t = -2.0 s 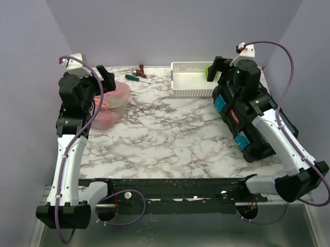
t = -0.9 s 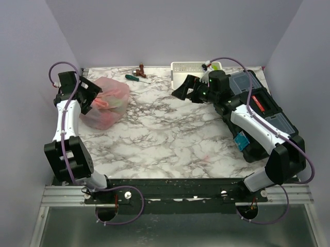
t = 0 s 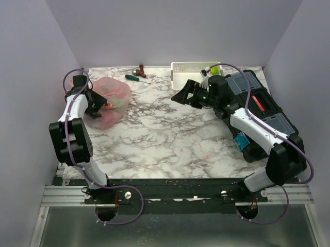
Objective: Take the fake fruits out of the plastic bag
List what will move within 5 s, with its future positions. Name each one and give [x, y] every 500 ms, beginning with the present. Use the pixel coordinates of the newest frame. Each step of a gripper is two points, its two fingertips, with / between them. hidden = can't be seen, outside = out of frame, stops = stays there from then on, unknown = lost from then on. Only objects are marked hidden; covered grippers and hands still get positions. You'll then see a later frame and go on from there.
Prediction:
pink plastic bag: [106, 103] [115, 99] [145, 115] [174, 131] stops
robot's left gripper: [100, 114]/[106, 105] [125, 105]/[126, 104] [166, 119]/[166, 119] [185, 135]/[189, 135] [174, 115]/[186, 118] [157, 121]/[170, 124] [153, 139]/[166, 140] [153, 136]/[167, 136] [155, 132]/[170, 133] [156, 127]/[170, 128] [166, 129]/[169, 129]
robot's right gripper: [172, 99]/[184, 102] [174, 102]/[186, 106] [179, 105]/[193, 109] [188, 104]/[204, 107] [179, 113]/[194, 114] [165, 119]/[178, 121] [169, 118]/[177, 120] [167, 118]/[175, 121] [170, 116]/[170, 116] stops

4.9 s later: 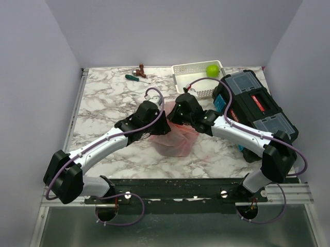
pink plastic bag: [174, 131] [175, 130] [176, 129] [178, 128] stops
robot's left gripper: [165, 129]/[170, 129] [166, 135]/[167, 135] [163, 139]/[163, 139] [164, 139]/[164, 139] [168, 141]/[168, 141] [171, 142]/[171, 142] [171, 145]/[171, 145] [169, 145]/[169, 145] [165, 146]/[165, 146] [161, 147]/[161, 147] [154, 126]/[166, 128]
robot's right gripper: [168, 117]/[168, 117] [172, 114]/[172, 114] [184, 106]/[184, 106] [182, 104]/[186, 104] [177, 128]/[182, 129] [173, 125]/[178, 127] [178, 122]/[178, 122] [183, 113]/[183, 113] [199, 103]/[199, 103] [201, 103]/[201, 103] [201, 107]/[201, 107]

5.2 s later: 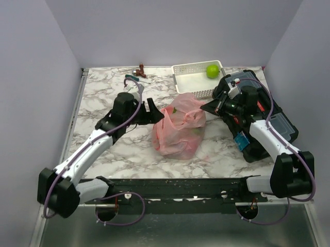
pink plastic bag: [179, 127] [179, 127] [179, 126] [176, 122] [169, 117] [169, 121] [168, 122] stops
red fruit: hidden hidden hidden [176, 114] [166, 111] hidden hidden hidden hidden hidden hidden
yellow fruit: hidden hidden [181, 130] [177, 127] hidden hidden hidden hidden hidden [166, 127] [166, 127]
green grape bunch: hidden hidden [187, 130] [176, 138] hidden hidden hidden hidden hidden [167, 136] [168, 136]
robot's left gripper: [152, 116]/[164, 116] [166, 120]/[168, 120] [177, 138]/[177, 139] [184, 153]/[184, 154] [183, 151]/[183, 152] [185, 142]/[185, 142] [186, 145]/[186, 145] [185, 146]/[185, 146] [183, 133]/[191, 138] [154, 105]/[170, 110] [171, 106]/[183, 108]
robot's right gripper: [202, 107]/[202, 107] [202, 109]/[202, 109] [200, 107]/[200, 107] [174, 90]/[174, 90] [151, 80]/[152, 81] [172, 100]/[185, 104] [189, 117]/[198, 128] [182, 130]/[189, 137] [184, 126]/[184, 126] stops

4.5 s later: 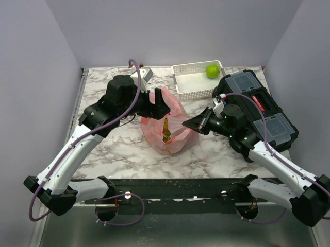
pink plastic bag: [169, 124] [169, 124] [169, 125] [168, 124] [167, 121] [161, 106] [158, 107] [157, 112] [157, 110] stops
red fruit: hidden hidden [168, 116] [165, 113] hidden hidden hidden [171, 101] [168, 102] stops
green grape bunch: [167, 136] [168, 136] [168, 136] [171, 126] hidden hidden hidden hidden hidden hidden hidden
robot's left gripper: [153, 104]/[170, 109] [171, 107]/[183, 108] [178, 108]/[181, 109] [147, 108]/[147, 108] [116, 115]/[117, 115] [104, 90]/[104, 90] [93, 99]/[94, 98] [108, 121]/[109, 121] [108, 123]/[118, 123] [109, 109]/[129, 114] [130, 73]/[152, 84]
robot's right gripper: [183, 123]/[183, 123] [184, 125]/[184, 125] [184, 125]/[184, 125] [189, 118]/[189, 118] [205, 94]/[205, 94] [209, 70]/[209, 70] [192, 62]/[192, 62] [199, 76]/[199, 76] [201, 78]/[212, 81] [197, 93]/[211, 98] [166, 110]/[179, 119]

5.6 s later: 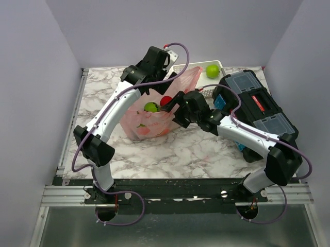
pink plastic bag: [156, 108] [152, 110] [157, 121] [161, 128] [161, 129] [160, 132] [159, 134] [160, 135] [162, 135] [165, 137] [166, 137]
orange fruit: hidden hidden [164, 134] [165, 137] [166, 139] [166, 140] [165, 142] [165, 144] [165, 145] [167, 146] hidden
red fruit: [167, 102] [166, 102] [165, 105] [166, 108] [167, 111] [167, 111] [168, 112] [169, 113] [169, 114] hidden hidden
yellow fruit: hidden hidden [158, 128] [157, 130] [157, 131] [157, 133] [158, 135] [159, 135] stops
green striped melon: [152, 109] [151, 109] [152, 113] [155, 119] hidden hidden hidden hidden hidden hidden hidden
robot's left gripper: [144, 74]/[161, 86] [148, 85]/[157, 92] [147, 100]/[147, 100] [151, 117]/[152, 118] [159, 117]/[159, 117] [161, 118]/[161, 118] [161, 118]/[161, 118] [163, 119]/[163, 119] stops
robot's right gripper: [162, 108]/[173, 119] [159, 120]/[163, 122] [169, 135]/[169, 135] [175, 149]/[181, 150] [172, 151]/[180, 148] [153, 145]/[157, 143] [148, 169]/[154, 166] [163, 152]/[171, 150] [161, 138]/[163, 138] [188, 145]/[191, 145] [164, 142]/[177, 141]

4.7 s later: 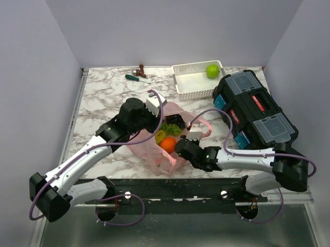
orange fruit: [168, 145] hidden hidden [168, 132] [179, 110] [193, 79] hidden [186, 76] [185, 77] [185, 78] [185, 80]
robot's left gripper: [164, 120]/[164, 120] [165, 121]/[165, 121] [165, 122]/[165, 122] [162, 119]/[162, 119] [157, 116]/[158, 116] stops
robot's right gripper: [179, 146]/[185, 146] [159, 142]/[175, 141] [164, 145]/[174, 144] [163, 135]/[174, 132] [173, 114]/[184, 111] [186, 79]/[201, 79] [195, 63]/[208, 65] [186, 67]/[197, 68] [183, 80]/[193, 81] [180, 78]/[190, 79] [182, 66]/[198, 68]

